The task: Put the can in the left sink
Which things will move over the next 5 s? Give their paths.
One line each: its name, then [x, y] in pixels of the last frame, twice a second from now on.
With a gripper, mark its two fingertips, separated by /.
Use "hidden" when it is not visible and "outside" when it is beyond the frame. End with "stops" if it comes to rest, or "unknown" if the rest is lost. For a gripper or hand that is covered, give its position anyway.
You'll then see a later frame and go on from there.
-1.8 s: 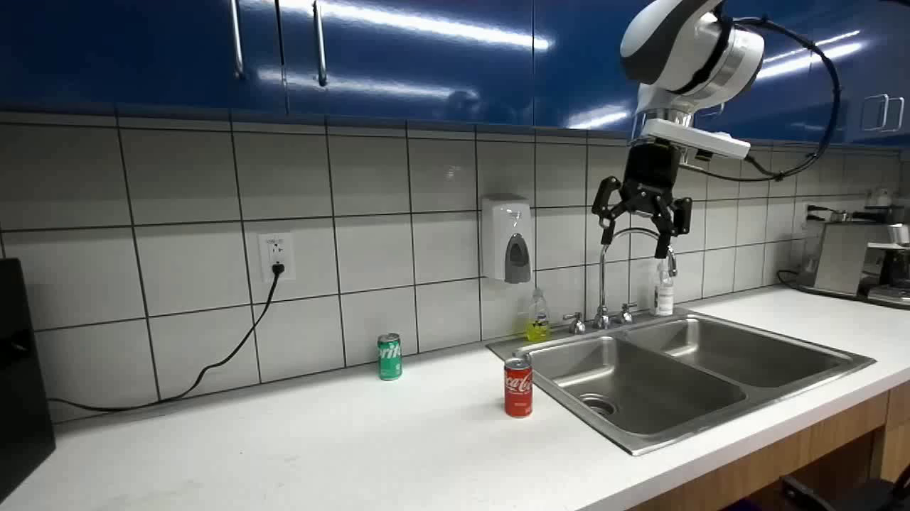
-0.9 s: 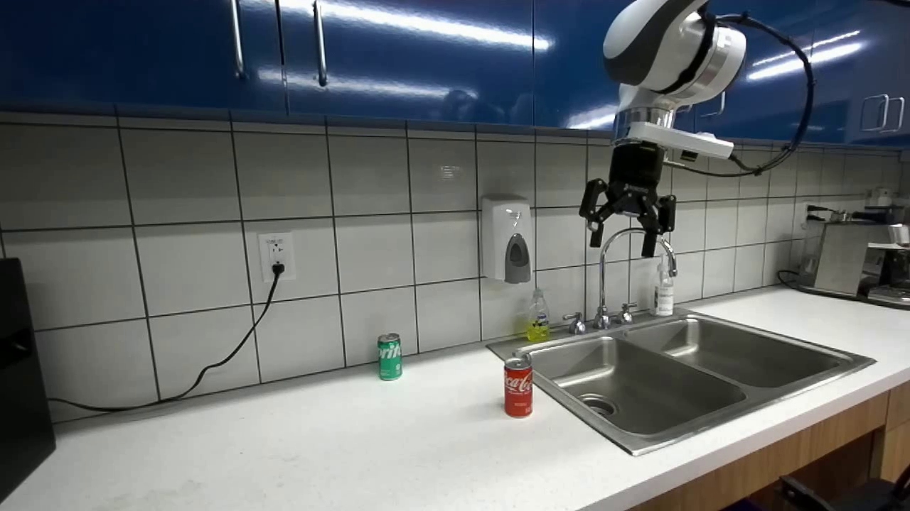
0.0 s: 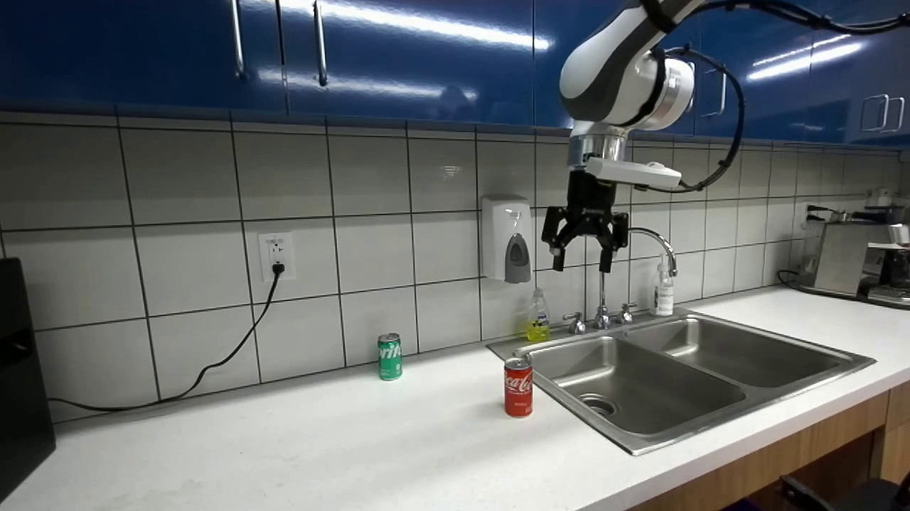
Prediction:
red Coca-Cola can: [519, 387] [519, 387] [519, 387] [519, 387] [519, 387] [519, 387] [519, 387] [521, 387] [528, 385] [526, 376] [525, 361]
gripper: [602, 272]/[561, 271] [606, 302]/[565, 304] [602, 348]/[561, 352] [579, 373]/[540, 379] [559, 371]/[522, 378] [547, 370]/[511, 376] [541, 372]/[506, 379] [536, 376]/[509, 382] [539, 377]/[517, 383] [535, 368]/[513, 373] [533, 354]/[510, 359]

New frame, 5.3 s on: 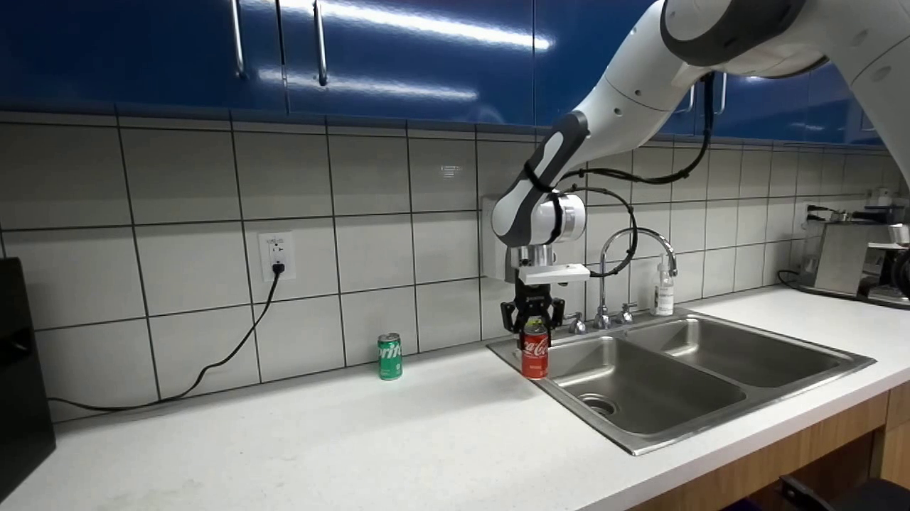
red Coca-Cola can: [535, 352] [571, 337] [604, 332] [615, 358] [626, 385] [626, 393] [627, 401] stops
gripper: [545, 346]/[522, 350] [584, 333]/[560, 334] [619, 328]/[593, 327] [632, 350]/[606, 348] [640, 382]/[614, 380] [643, 401]/[617, 398] [641, 405]/[616, 403] [643, 396]/[606, 392] [630, 362]/[595, 358] [628, 350]/[594, 349] [635, 352]/[599, 353]

